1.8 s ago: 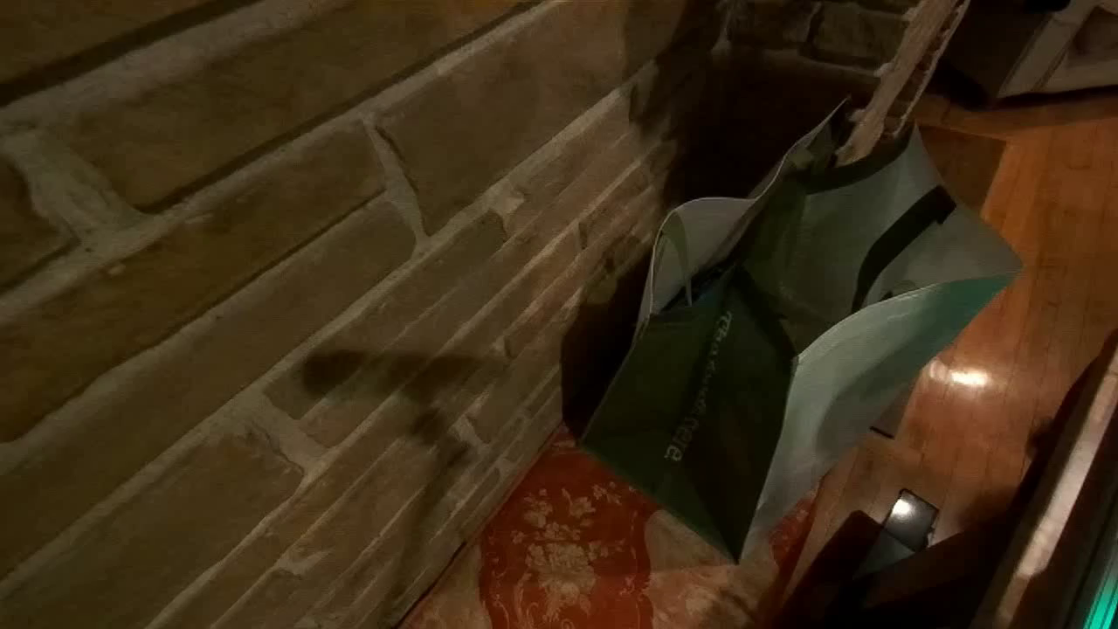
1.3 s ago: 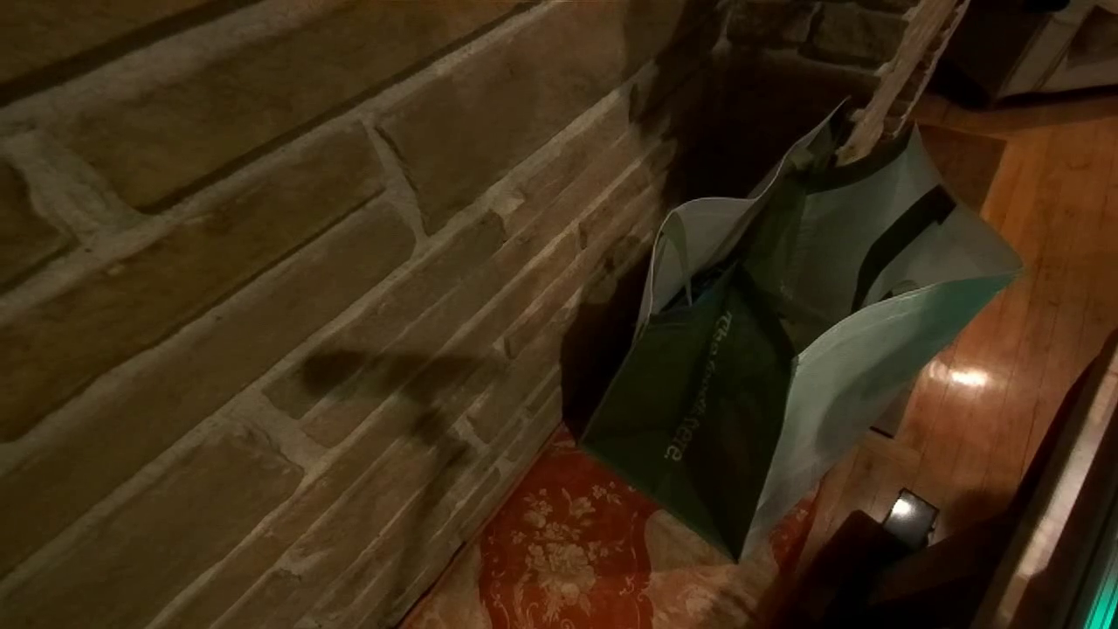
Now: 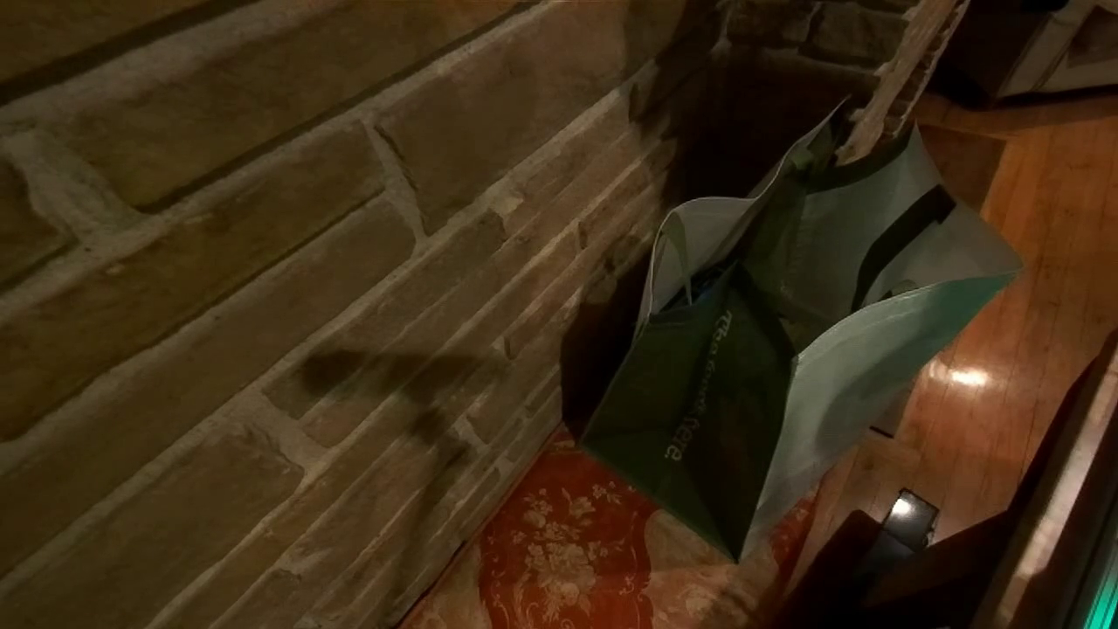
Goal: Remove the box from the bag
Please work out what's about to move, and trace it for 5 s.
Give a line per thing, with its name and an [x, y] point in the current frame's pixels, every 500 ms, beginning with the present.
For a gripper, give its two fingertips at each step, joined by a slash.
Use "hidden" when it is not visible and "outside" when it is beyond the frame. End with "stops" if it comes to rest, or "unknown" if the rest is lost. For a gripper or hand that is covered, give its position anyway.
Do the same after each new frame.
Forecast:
gripper: outside/[1038, 0] [902, 44]/[890, 109] [883, 90]/[876, 152] [853, 124]/[850, 192] [819, 192]/[829, 255] [791, 231]/[810, 288] [793, 270]/[800, 321] [796, 283]/[788, 328] [771, 265]/[757, 310] [735, 247]/[723, 294] [729, 250]/[719, 298]

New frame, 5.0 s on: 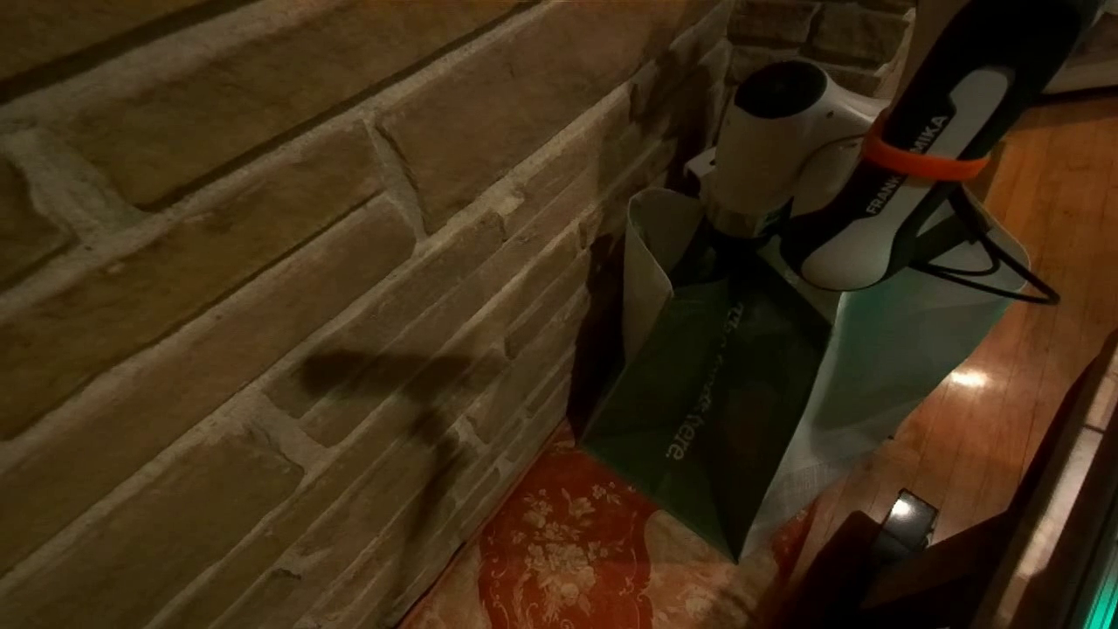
gripper: [729, 250]/[719, 298] [688, 268]/[692, 317] [677, 286]/[691, 332] [680, 290]/[697, 333] [678, 291]/[696, 333] [674, 291]/[692, 332] [665, 293]/[682, 331] [666, 302]/[675, 323] [676, 289]/[677, 292] [690, 264]/[690, 266] [708, 248]/[708, 250]

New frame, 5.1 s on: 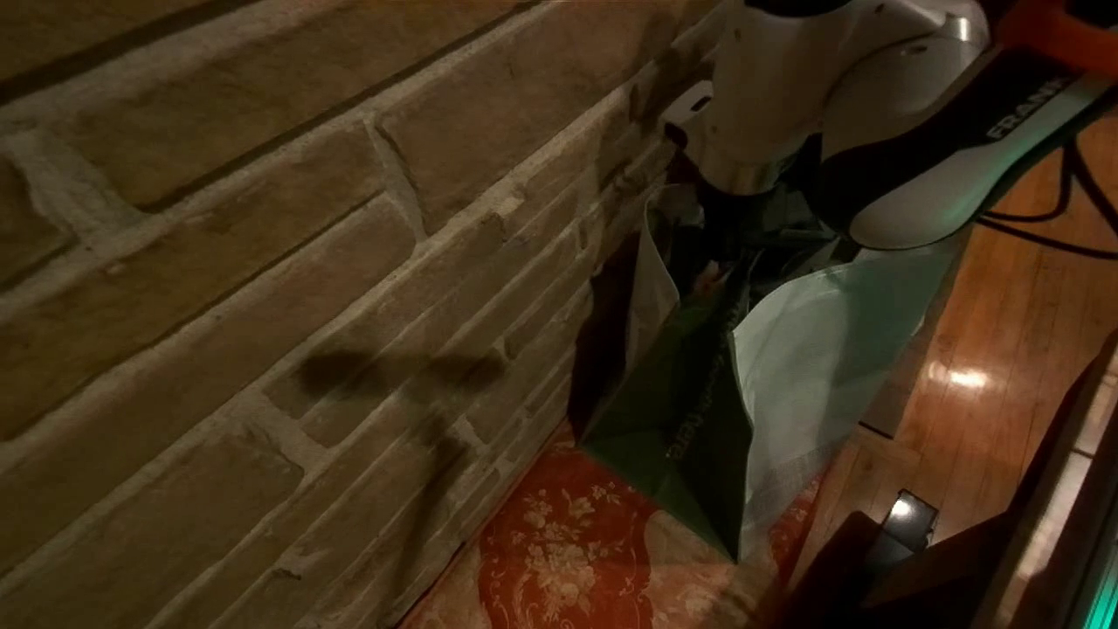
blue snack bar box: [720, 318] [711, 258] [706, 230] [716, 281] [788, 288] [859, 296] [852, 294] [811, 312] [773, 362] [740, 426] [707, 489]
green shopping bag: [772, 332] [776, 330] [788, 331] [814, 343] [812, 346] [811, 349] [807, 342] stops
gripper: [710, 244]/[710, 246] [717, 189]/[717, 191] [700, 136]/[701, 140] [711, 256]/[713, 259] [781, 255]/[783, 258] [843, 243]/[845, 245] [815, 232]/[817, 234] [773, 222]/[776, 223] [687, 313]/[687, 314] [668, 388]/[669, 390] [664, 421]/[665, 423]

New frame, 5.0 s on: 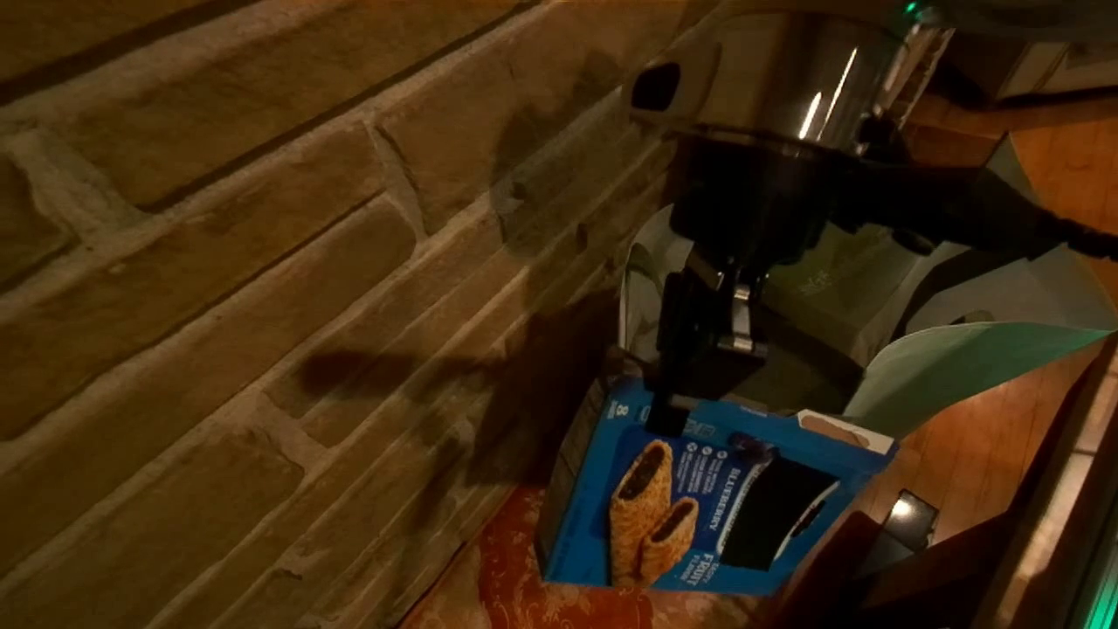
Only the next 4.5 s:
blue snack bar box: [707, 489] [703, 563] [686, 589] [655, 548] [618, 526] [590, 542] [553, 585] [554, 608] [559, 622] [559, 622]
green shopping bag: [814, 339] [814, 339] [814, 339] [814, 338] [800, 333] [789, 332] [783, 330] [797, 334] [809, 337] [809, 337]
gripper: [664, 421]/[665, 423] [649, 500]/[650, 503] [629, 532]/[629, 535] [610, 512]/[610, 514] [577, 493]/[577, 495] [558, 512]/[558, 514] [555, 499]/[558, 530] [565, 469]/[574, 540] [603, 422]/[612, 500] [658, 391]/[667, 465]

